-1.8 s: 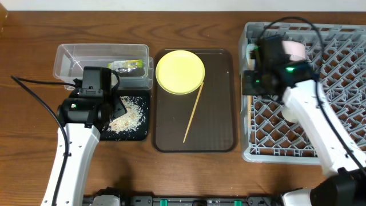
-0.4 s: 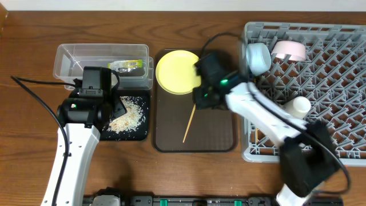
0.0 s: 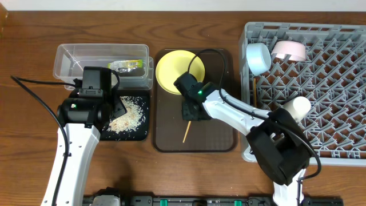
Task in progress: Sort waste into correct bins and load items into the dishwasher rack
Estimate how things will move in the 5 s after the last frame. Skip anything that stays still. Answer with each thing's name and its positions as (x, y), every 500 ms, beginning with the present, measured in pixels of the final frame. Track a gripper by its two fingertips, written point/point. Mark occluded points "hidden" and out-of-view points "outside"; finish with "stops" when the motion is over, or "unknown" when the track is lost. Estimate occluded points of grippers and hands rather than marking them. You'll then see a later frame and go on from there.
yellow plate: (180, 72) (180, 70) (180, 70) (180, 70) (180, 70) (180, 70) (181, 73) (200, 82) (265, 65) (272, 78) (278, 90)
wooden chopstick: (193, 113) (206, 114) (244, 90) (252, 106) (255, 111) stops
robot's right gripper: (191, 115)/(198, 115) (208, 115)/(208, 115) (246, 88)/(246, 88) (257, 102)/(259, 102) (232, 63)/(245, 63) (198, 71)/(211, 69) (200, 82)/(204, 82) (226, 75)/(226, 75) (302, 61)/(302, 61) (323, 77)/(323, 77) (290, 78)/(301, 77)

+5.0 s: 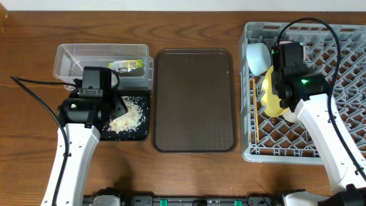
robot's left gripper: (96, 113)/(116, 103) (105, 108)/(131, 102) (101, 122)/(130, 118) (93, 129)/(126, 127) (93, 130)/(126, 127) (93, 130)/(126, 127) (93, 130)/(126, 127) (93, 130)/(126, 127) (93, 130)/(126, 127) (94, 130)/(126, 127) (99, 118)/(129, 117)
robot's right gripper: (290, 78)/(301, 77) (287, 82)/(311, 90) (284, 102)/(314, 110) (290, 128)/(323, 137) (288, 136)/(321, 145) (283, 116)/(319, 117) (272, 116)/(304, 116) stops

